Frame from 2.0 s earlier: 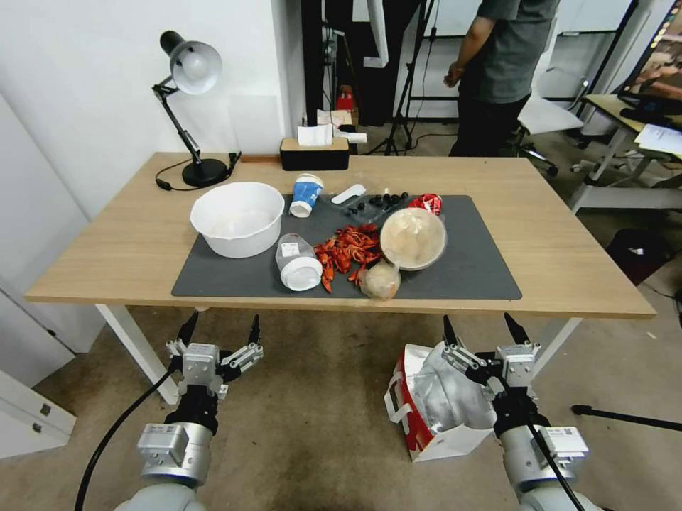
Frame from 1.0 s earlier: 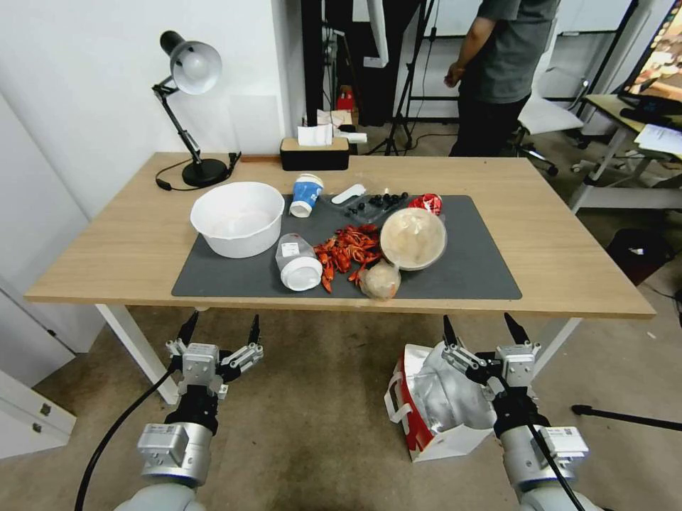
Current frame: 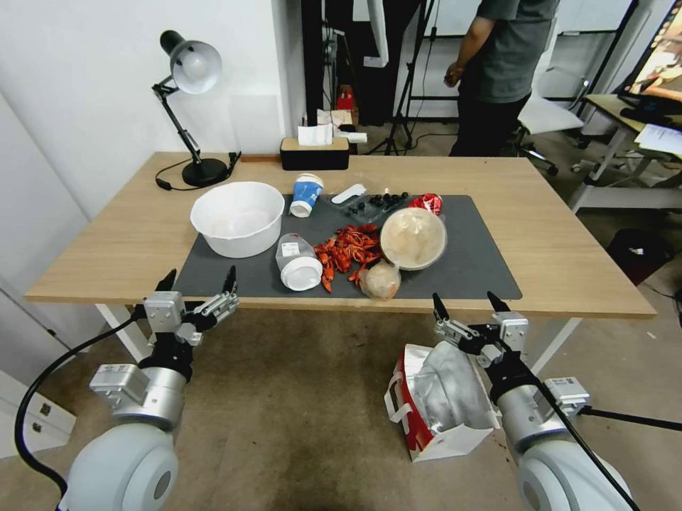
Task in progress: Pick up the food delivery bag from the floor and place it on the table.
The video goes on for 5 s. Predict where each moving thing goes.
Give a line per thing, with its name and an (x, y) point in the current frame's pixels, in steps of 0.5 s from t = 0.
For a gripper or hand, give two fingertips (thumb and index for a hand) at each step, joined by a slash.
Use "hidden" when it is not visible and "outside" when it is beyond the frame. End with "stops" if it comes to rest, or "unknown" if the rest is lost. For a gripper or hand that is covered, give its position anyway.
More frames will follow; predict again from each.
red and white foil-lined delivery bag: (443, 401) (443, 401) (443, 401) (444, 399) (445, 396) (446, 393) (447, 390) (448, 387) (450, 384) (452, 380) (453, 377)
person's hand: (445, 80)/(450, 86) (445, 80)/(450, 86) (445, 80)/(450, 86) (446, 75)/(450, 81) (447, 69)/(451, 76) (448, 64)/(452, 70) (449, 59)/(453, 65) (451, 53)/(455, 60) (452, 48)/(456, 54) (453, 43)/(457, 49) (454, 37)/(458, 44)
robot's left gripper: (179, 270)/(235, 267) (187, 270)/(242, 268) (188, 280)/(242, 277) (188, 284)/(243, 283) (190, 283)/(245, 284) (191, 284)/(245, 285) stops
robot's right gripper: (489, 294)/(436, 295) (505, 294)/(450, 291) (506, 295)/(451, 291) (503, 295)/(448, 291) (503, 293)/(449, 290) (505, 292)/(451, 289) (504, 293)/(450, 289) (505, 294)/(451, 291) (506, 294)/(452, 291) (507, 295)/(452, 291) (512, 297)/(457, 291)

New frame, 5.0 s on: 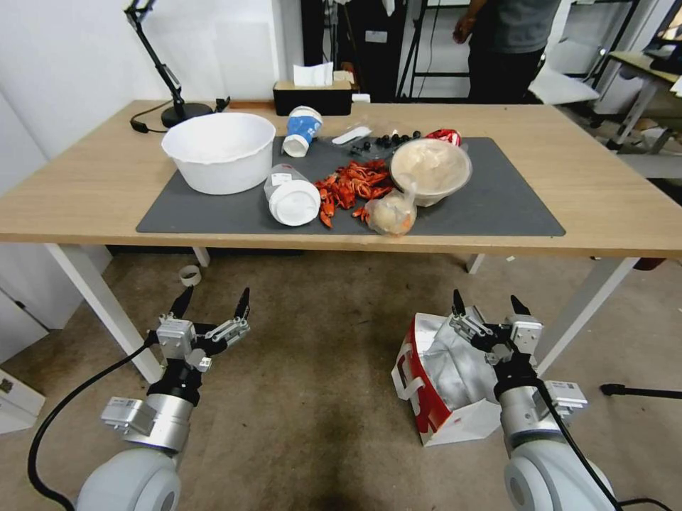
red and white foil-lined delivery bag: (453, 377) (455, 374) (458, 371) (460, 368) (462, 364) (465, 360) (469, 357) (473, 353) (476, 350) stops
person's hand: (454, 37)/(458, 44) (455, 32)/(459, 38) (456, 25)/(461, 32) (459, 19)/(463, 25) (461, 13)/(465, 19) (463, 6)/(467, 13) (465, 2)/(469, 7) outside outside outside outside

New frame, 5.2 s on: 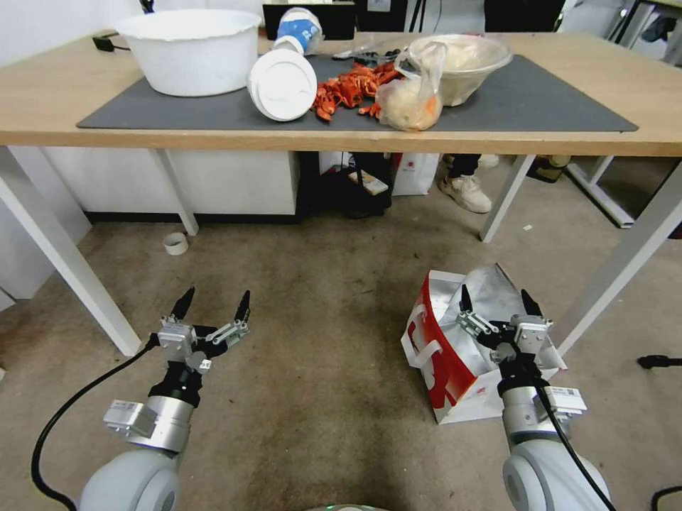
robot's left gripper: (196, 287)/(249, 291) (194, 283)/(248, 287) (190, 282)/(244, 286) (187, 281)/(242, 285) (183, 280)/(238, 283) stops
robot's right gripper: (522, 291)/(465, 286) (522, 289)/(464, 285) (523, 282)/(466, 281) (535, 254)/(486, 259) (544, 267)/(498, 273) (544, 279)/(500, 287) (532, 276)/(490, 284) (532, 280)/(491, 289) (531, 286)/(491, 295) (530, 294)/(490, 302) (531, 300)/(491, 308)

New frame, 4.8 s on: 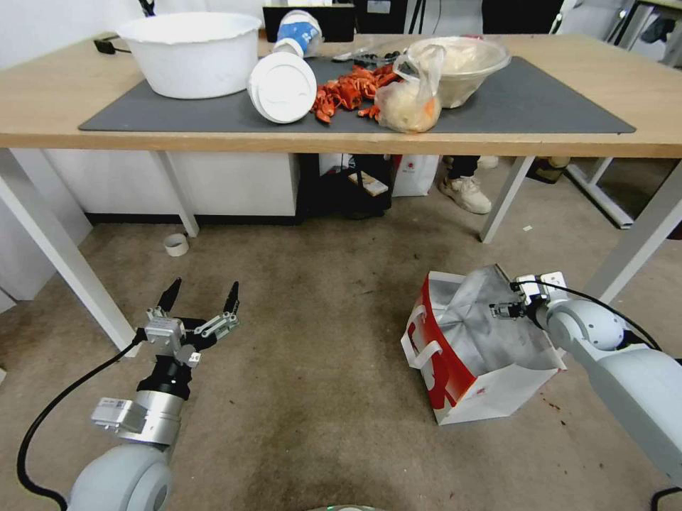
red and white foil-lined delivery bag: (480, 347) (480, 347) (481, 347) (482, 345) (482, 341) (461, 341) (440, 341) (424, 371) (427, 395) (430, 406) (429, 410)
robot's left gripper: (182, 278)/(238, 282) (182, 278)/(237, 282) (181, 278)/(236, 282) (180, 277)/(236, 281) (175, 274)/(232, 277) (174, 271)/(231, 274) (173, 270)/(231, 273) (170, 268)/(229, 272) (169, 267)/(228, 270) (166, 266)/(226, 268) (165, 261)/(226, 264)
robot's right gripper: (530, 299)/(490, 306) (529, 302)/(490, 309) (517, 308)/(497, 311) (510, 308)/(510, 308) (507, 301)/(507, 301) (490, 283)/(490, 283) (456, 286)/(456, 286) (412, 303)/(412, 303) (407, 319)/(407, 319) (405, 328)/(405, 329) (402, 332)/(402, 332)

